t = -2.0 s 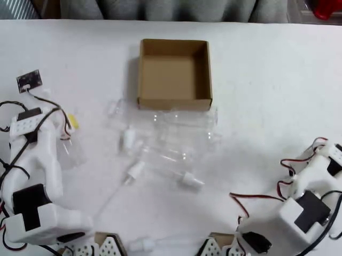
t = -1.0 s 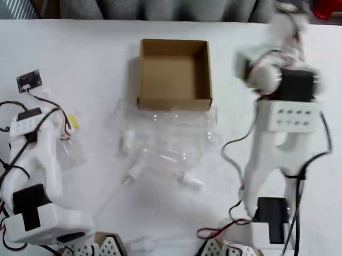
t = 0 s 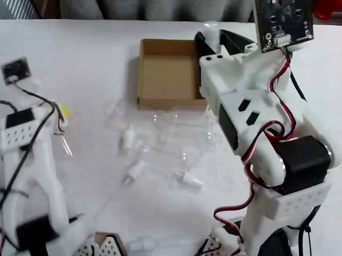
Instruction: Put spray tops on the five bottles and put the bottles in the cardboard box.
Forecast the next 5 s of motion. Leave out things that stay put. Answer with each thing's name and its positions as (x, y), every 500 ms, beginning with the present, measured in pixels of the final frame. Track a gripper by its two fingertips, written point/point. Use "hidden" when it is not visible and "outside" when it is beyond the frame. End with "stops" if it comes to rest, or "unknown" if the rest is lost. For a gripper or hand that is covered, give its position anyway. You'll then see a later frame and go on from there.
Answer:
clear plastic bottle: (57, 131) (85, 100) (114, 123) (120, 129) (124, 132) (126, 134) (126, 134) (126, 134) (126, 134) (124, 134) (117, 130)
white spray top: (212, 48) (199, 48) (182, 36) (165, 36) (154, 44) (154, 49) (148, 50) (138, 58) (138, 59) (130, 70) (122, 87)
left gripper: (43, 115)/(68, 109) (74, 79)/(106, 75) (108, 100)/(138, 106) (114, 106)/(145, 114) (119, 109)/(148, 118) (121, 111)/(148, 121) (121, 111)/(148, 121) (121, 111)/(148, 122) (121, 111)/(148, 122) (120, 110)/(147, 121) (112, 107)/(141, 117)
right gripper: (199, 33)/(220, 30) (186, 32)/(208, 29) (176, 10)/(197, 14) (159, 10)/(181, 14) (144, 22)/(168, 21) (142, 29)/(166, 26) (134, 31)/(158, 27) (122, 39)/(146, 34) (123, 41)/(145, 37) (118, 57)/(135, 52) (118, 71)/(134, 68)

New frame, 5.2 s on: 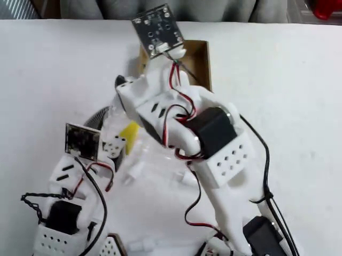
cardboard box: (175, 75) (175, 75) (175, 75) (175, 75) (175, 75) (175, 75) (175, 75) (175, 75) (174, 79) (173, 88) (172, 97)
clear plastic bottle: (114, 129) (113, 129) (113, 129) (113, 129) (114, 128) (116, 124) (118, 122) stops
white spray top: (119, 94) (115, 94) (114, 95) (109, 97) (111, 97) (113, 93) stops
clear plastic bottle: (134, 116) (134, 116) (134, 116) (134, 116) (134, 116) (134, 116) (134, 116) (134, 117) (134, 123) (134, 137) (135, 151)
clear plastic bottle: hidden hidden (188, 118) hidden (188, 118) (188, 118) (188, 118) (188, 118) (189, 123) (190, 133) (192, 143)
clear plastic bottle: hidden (191, 137) (191, 137) hidden (191, 137) (191, 137) (191, 137) (191, 137) (192, 141) (195, 151) (197, 161)
clear plastic bottle: (166, 155) (166, 155) (166, 155) (166, 155) (166, 155) (166, 155) (166, 155) (167, 155) (167, 159) (166, 167) (165, 175)
white spray top: (186, 179) (186, 179) (186, 179) (186, 179) (186, 179) (186, 179) (186, 179) (187, 179) (185, 188) (179, 208) (173, 229)
white spray top: (149, 244) (149, 244) (149, 244) (149, 244) (149, 244) (149, 244) (149, 244) (149, 244) (150, 246) (152, 250) (154, 254)
left gripper: (108, 106)/(138, 115) (106, 104)/(138, 109) (105, 104)/(137, 109) (104, 104)/(136, 109) (105, 103)/(137, 108) (106, 101)/(137, 105) stops
right gripper: (119, 76)/(134, 75) (136, 56)/(165, 47) (142, 62)/(164, 58) (124, 75)/(141, 69) (158, 48)/(176, 44) (189, 49)/(204, 46) (202, 59)/(214, 57) (204, 81)/(214, 77) (204, 96)/(215, 93) (204, 104)/(215, 101) (204, 112)/(215, 109)

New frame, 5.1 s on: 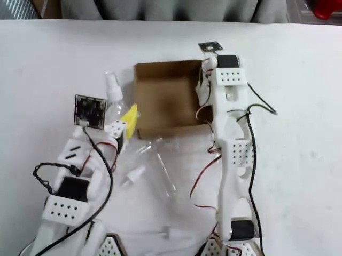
clear plastic bottle: (118, 122) (118, 122) (118, 122) (120, 110) (123, 98) (129, 102) (135, 109) (134, 111) (137, 107) (145, 89) (148, 83)
white spray top: (114, 91) (114, 91) (114, 91) (115, 79) (115, 66) (125, 70) (128, 78) (123, 83) (125, 80) (138, 59) (142, 56)
clear plastic bottle: (192, 145) (193, 153) stops
clear plastic bottle: (198, 163) (202, 171) stops
clear plastic bottle: (165, 177) (162, 183) stops
left gripper: (107, 101)/(136, 103) (107, 101)/(136, 103) (107, 101)/(136, 103) (108, 89)/(138, 90) (110, 76)/(140, 77) (119, 79)/(149, 82) (124, 85)/(155, 88) (119, 88)/(152, 90) (121, 84)/(155, 86) (133, 67)/(164, 69) (137, 63)/(165, 63)
right gripper: (204, 113)/(215, 111) (204, 119)/(215, 118) (205, 103)/(216, 102) (191, 124)/(201, 121) (177, 145)/(187, 140) (138, 154)/(146, 147) (130, 151)/(139, 143) (139, 145)/(148, 137) (167, 134)/(175, 130) (224, 107)/(229, 107) (226, 108)/(232, 107)

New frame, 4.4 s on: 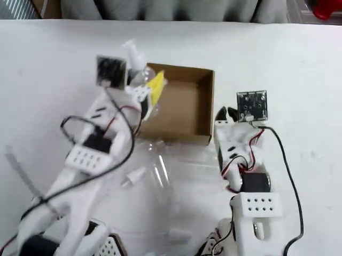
clear plastic bottle: (144, 91) (147, 85) (151, 79) (154, 76) (154, 77) (154, 78) (154, 79) stops
white spray top: (137, 60) (141, 57) (146, 54) (151, 52) (152, 53) (152, 54) (152, 59) (152, 65) stops
left gripper: (133, 68)/(164, 70) (136, 64)/(165, 65) (140, 60)/(166, 59) (144, 57)/(169, 57) (145, 58)/(170, 59) (143, 59)/(170, 60) (142, 64)/(171, 66) (141, 69)/(171, 72) (137, 79)/(168, 84) (126, 104)/(157, 112) (116, 137)/(146, 150)

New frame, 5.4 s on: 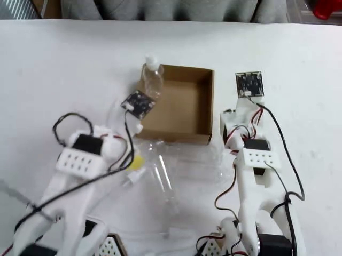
clear plastic bottle: (153, 81) (153, 81) (155, 74) stops
white spray top: (153, 66) (153, 66) (153, 56) (153, 58) stops
clear plastic bottle: (134, 154) (134, 154) (131, 156) (106, 157) (80, 159) (81, 156) (82, 154) (84, 153) (84, 154) (84, 154) (82, 151)
white spray top: (109, 138) hidden hidden hidden (108, 139) (114, 138) (119, 138) stops
left gripper: (116, 148)/(142, 163) (127, 145)/(146, 162) (124, 145)/(139, 159) (99, 149)/(117, 161) (74, 154)/(95, 163) (70, 149)/(92, 154) (66, 145)/(88, 145) (66, 146)/(95, 145) (68, 149)/(102, 147) (71, 150)/(104, 147) (72, 148)/(100, 145)

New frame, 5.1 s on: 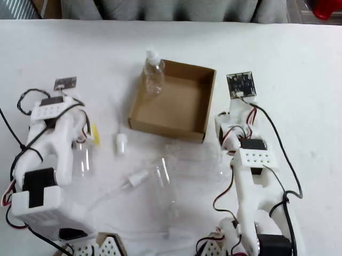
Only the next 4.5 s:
clear plastic bottle: (81, 150) (82, 137) (72, 129) (71, 127) (72, 127) (72, 127) (72, 127) (76, 129) (87, 136) (98, 142)
left gripper: (72, 147)/(98, 144) (72, 133)/(97, 130) (62, 127)/(87, 123) (60, 126)/(85, 121) (60, 125)/(85, 121) (60, 125)/(85, 121) (60, 125)/(85, 121) (65, 128)/(90, 124) (76, 133)/(103, 132) (87, 139)/(116, 140)
right gripper: (221, 114)/(228, 112) (181, 141)/(190, 134) (145, 183)/(154, 166) (139, 198)/(145, 172) (135, 196)/(139, 172) (132, 192)/(134, 173) (145, 185)/(145, 173) (188, 181)/(190, 170) (249, 183)/(255, 175) (310, 186)/(320, 180)

